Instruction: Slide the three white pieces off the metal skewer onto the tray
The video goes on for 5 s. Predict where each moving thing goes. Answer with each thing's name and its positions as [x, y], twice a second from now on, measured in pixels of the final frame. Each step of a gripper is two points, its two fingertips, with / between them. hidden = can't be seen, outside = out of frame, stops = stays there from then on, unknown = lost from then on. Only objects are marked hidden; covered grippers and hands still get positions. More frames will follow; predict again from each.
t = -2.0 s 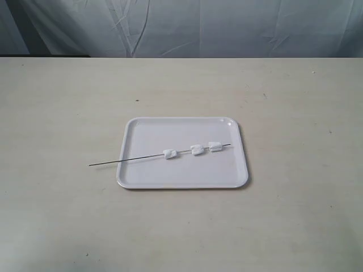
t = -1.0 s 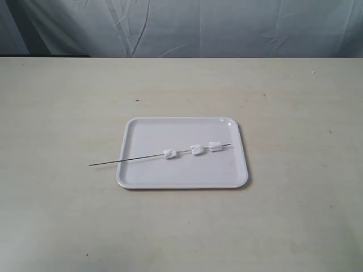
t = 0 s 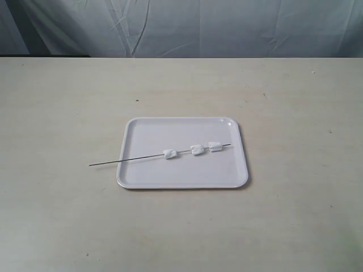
metal skewer: [160, 155] [160, 155] [160, 155] [160, 155] [160, 155] [160, 155] [160, 155] [149, 150] [138, 149] [155, 164] [151, 184]
soft white piece: [216, 147] [216, 147] [216, 147] [216, 147] [216, 147] [216, 147] [216, 147] [203, 136] [186, 109] [192, 97] [176, 113]
soft white piece: [197, 150] [197, 150] [197, 150] [197, 150] [197, 150] [197, 150] [197, 150] [186, 141] [171, 120] [181, 114] [169, 130]
soft white piece: [170, 154] [170, 154] [170, 154] [170, 154] [170, 154] [170, 154] [170, 154] [161, 147] [152, 136] [167, 141] [160, 158]
robot's left gripper: outside [54, 140]/[54, 140] [82, 118]/[82, 118] [110, 128]/[111, 128] [109, 135]/[112, 139] [101, 164]/[106, 176] [110, 157]/[113, 170] [111, 177]/[112, 178] [104, 167]/[105, 168] [145, 221]/[145, 220] [144, 244]/[144, 244]
robot's right gripper: outside outside outside outside outside outside [343, 96]/outside [338, 90]/outside [310, 69]/[334, 73] [224, 91]/[236, 102] [175, 134]/[184, 142]

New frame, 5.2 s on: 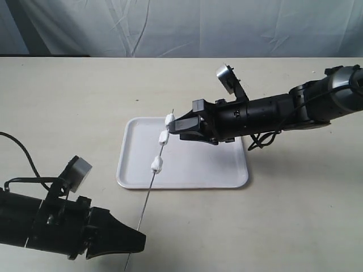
metal skewer: [149, 192] [150, 193] [149, 195] [146, 225] [146, 214] [147, 196] [148, 189] [147, 195] [146, 198] [145, 181] [145, 168]
soft white piece: [170, 120] [171, 122] [171, 123] [176, 123] [164, 139] [148, 140] [145, 139] stops
soft white piece: [164, 137] [167, 138] [166, 140] [165, 174] [164, 164] [162, 144] [163, 138] hidden hidden hidden [151, 160]
soft white piece: [157, 164] [159, 164] [158, 166] [153, 204] [153, 193] [155, 170] [156, 163] [155, 170] [153, 174] [151, 158] [149, 145]
robot's left gripper: [146, 244]/[146, 244] [147, 245]/[147, 245] [147, 246]/[147, 245] outside outside [143, 249]/[144, 249] [145, 240]/[146, 240] [147, 240]/[148, 240] outside outside [147, 219]/[147, 219]
robot's right gripper: [167, 127]/[178, 134] [162, 118]/[173, 125] [164, 119]/[169, 123] [168, 121]/[173, 124] [167, 121]/[180, 127] [160, 132]/[172, 139] [158, 134]/[169, 142] [156, 140]/[164, 145] [158, 143]/[165, 146] [162, 139]/[175, 144] [150, 142]/[162, 149]

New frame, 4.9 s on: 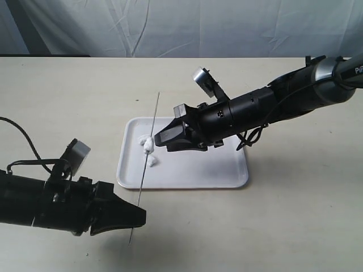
metal skewer: [145, 168] [144, 169] [144, 175] [136, 216] [136, 205] [142, 159] [154, 153] [170, 158] [175, 159] stops
soft white piece: [149, 145] [149, 146] [149, 146] [153, 139] [168, 161] [171, 166] [172, 166] [175, 166] [180, 166] stops
robot's left gripper: [147, 220]/[147, 220] [147, 219]/[147, 219] [147, 225]/[147, 225] outside outside [149, 187]/[149, 187] [158, 195]/[159, 194] [161, 196]/[165, 193] [143, 158]/[143, 158] outside outside
robot's right gripper: [153, 141]/[165, 148] [137, 147]/[150, 154] [142, 147]/[150, 152] [147, 135]/[157, 138] [151, 133]/[166, 136] [171, 116]/[186, 118] [170, 106]/[183, 107] [170, 104]/[184, 105] [211, 95]/[212, 94] outside outside

